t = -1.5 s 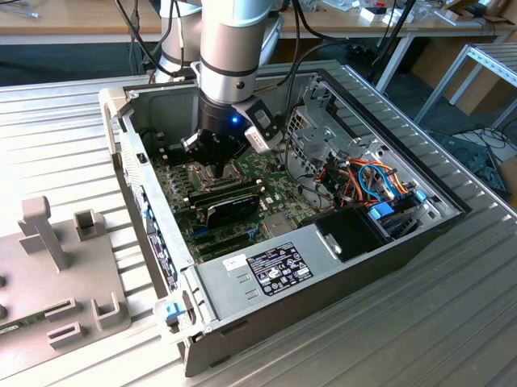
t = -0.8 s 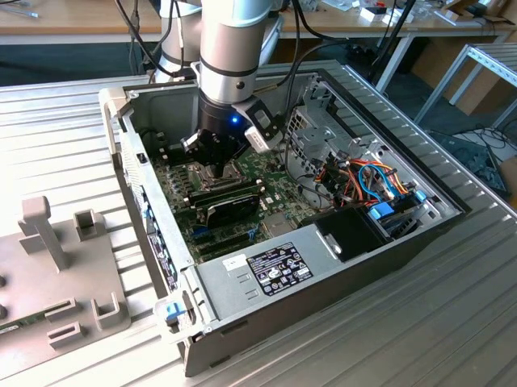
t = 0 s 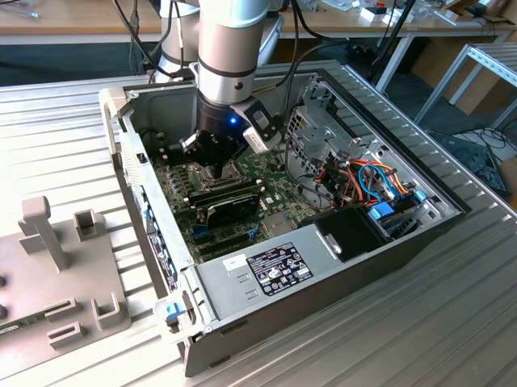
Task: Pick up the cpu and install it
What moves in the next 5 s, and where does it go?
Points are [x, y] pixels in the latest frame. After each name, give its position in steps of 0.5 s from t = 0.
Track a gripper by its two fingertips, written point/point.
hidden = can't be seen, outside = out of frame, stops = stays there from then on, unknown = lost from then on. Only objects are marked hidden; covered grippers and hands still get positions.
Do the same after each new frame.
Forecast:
gripper: [215, 175]/[215, 175] [212, 177]/[212, 177] [212, 178]/[211, 178] [211, 180]/[211, 180] [211, 181]/[210, 181] [209, 182]/[209, 182] [207, 182]/[207, 182] [207, 184]/[207, 184] [204, 185]/[204, 185] stops

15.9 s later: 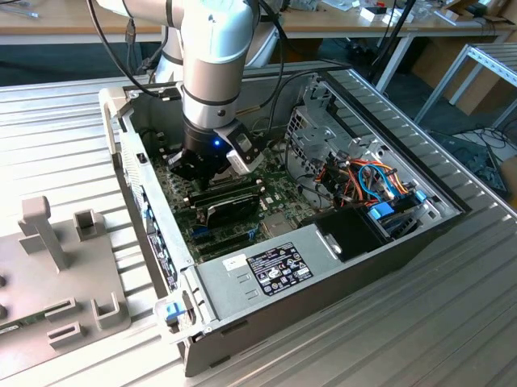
gripper: [202, 187]/[202, 187] [202, 187]/[202, 187] [202, 187]/[202, 187] [202, 188]/[202, 188] [203, 188]/[202, 188] [203, 189]/[203, 189] [203, 187]/[203, 187] [204, 184]/[203, 184] [204, 178]/[204, 178] [205, 174]/[204, 174] [206, 167]/[205, 167]

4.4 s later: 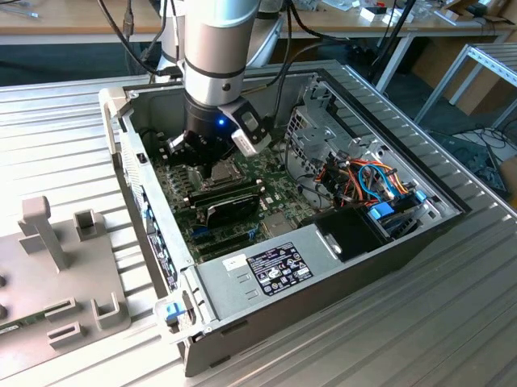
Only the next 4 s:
gripper: [205, 174]/[204, 175] [205, 169]/[205, 169] [207, 159]/[206, 159] [207, 155]/[207, 155] [209, 155]/[209, 155] [216, 153]/[216, 153] [225, 150]/[225, 150] [227, 147]/[226, 147] [228, 144]/[227, 144]

